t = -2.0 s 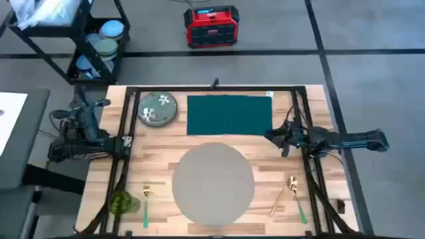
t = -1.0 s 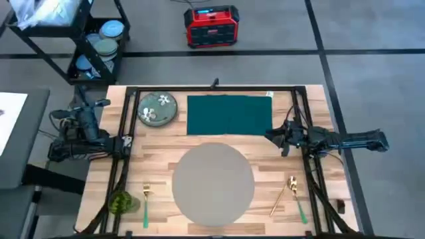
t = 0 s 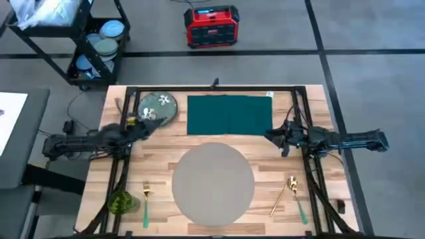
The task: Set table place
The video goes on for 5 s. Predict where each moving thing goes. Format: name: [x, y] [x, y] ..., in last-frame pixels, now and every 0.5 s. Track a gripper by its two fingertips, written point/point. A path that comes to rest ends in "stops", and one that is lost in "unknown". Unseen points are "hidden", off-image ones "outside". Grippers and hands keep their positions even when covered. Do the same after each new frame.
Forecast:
left gripper: [166, 118]/[167, 119] [169, 120]/[169, 122] [174, 126]/[175, 128] [179, 163]/[178, 165] [183, 155]/[183, 157] [190, 148]/[190, 150] [196, 114]/[196, 116] [187, 108]/[185, 111] [189, 104]/[185, 108] [189, 95]/[183, 101] [197, 94]/[192, 103]
right gripper: [264, 134]/[264, 136] [264, 134]/[264, 136] [264, 134]/[264, 136] [264, 134]/[264, 136] [264, 134]/[264, 136] [266, 127]/[266, 132] [272, 114]/[272, 118] [290, 112]/[290, 115] [299, 112]/[299, 116] stops

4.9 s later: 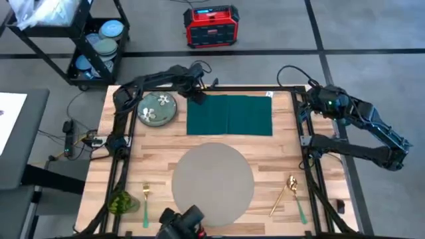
dark teal cloth napkin: [229, 116] [229, 116] [229, 116] [229, 115] [230, 115] [230, 116] [228, 117] [212, 115] [198, 115] [200, 116] [212, 114]
left gripper: [198, 94]/[192, 103] [196, 93]/[190, 102] [197, 94]/[191, 103] [196, 96]/[192, 102] [195, 98]/[193, 100] [194, 99]/[192, 101] [189, 98]/[187, 100] [174, 96]/[172, 98] [163, 95]/[161, 97] [181, 95]/[179, 97] [197, 90]/[195, 92]

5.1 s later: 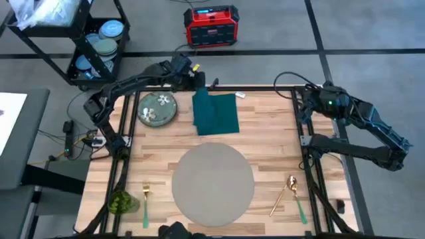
left gripper: [200, 88]/[198, 90] [204, 90]/[202, 92] [208, 94]/[206, 97] [212, 95]/[209, 100] [210, 96]/[208, 104] [204, 103]/[202, 111] [197, 109]/[196, 118] [196, 112]/[195, 120] stops
right gripper: [298, 110]/[299, 114] [298, 110]/[299, 114] [299, 111]/[299, 114] [299, 111]/[299, 114] [292, 110]/[293, 113] [276, 107]/[277, 111] [259, 105]/[261, 108] stops

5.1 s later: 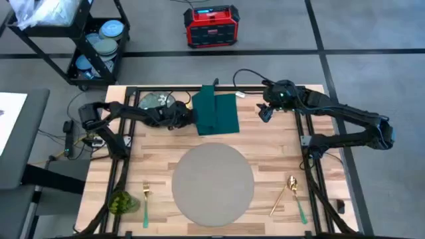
left gripper: [197, 114]/[196, 122] [197, 114]/[196, 122] [199, 116]/[198, 124] [200, 117]/[198, 123] [200, 118]/[199, 122] [200, 119]/[200, 122] [203, 119]/[202, 122] [209, 118]/[207, 120] [218, 120]/[216, 123] [223, 123]/[222, 126] [222, 126]/[221, 129]

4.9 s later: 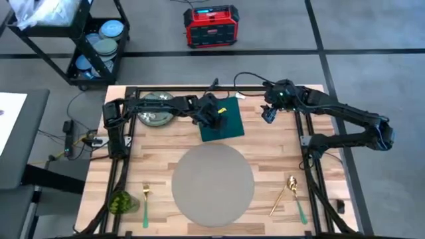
left gripper: [223, 125]/[222, 128] [218, 129]/[217, 131] [218, 129]/[216, 131] [220, 127]/[218, 129] [224, 125]/[221, 128] [230, 126]/[226, 130] [232, 125]/[227, 129] [219, 123]/[213, 129] [210, 133]/[205, 139] [208, 129]/[203, 136] [206, 118]/[202, 125]

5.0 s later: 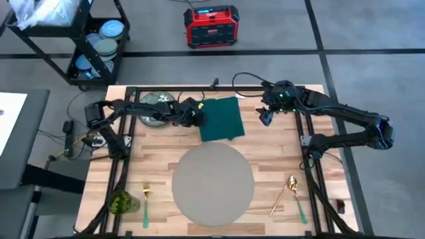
dark teal cloth napkin: [220, 119] [220, 119] [220, 119] [216, 119] [211, 120] [201, 115] [199, 105] [216, 91] [208, 124] [209, 121] [210, 121]
left gripper: [206, 118]/[202, 125] [207, 116]/[203, 124] [207, 118]/[206, 121] [205, 113]/[204, 116] [203, 109]/[202, 111] [195, 101]/[195, 104] [194, 91]/[194, 94] [206, 84]/[207, 87] [199, 121]/[199, 124] [197, 114]/[198, 118] [204, 118]/[203, 125]

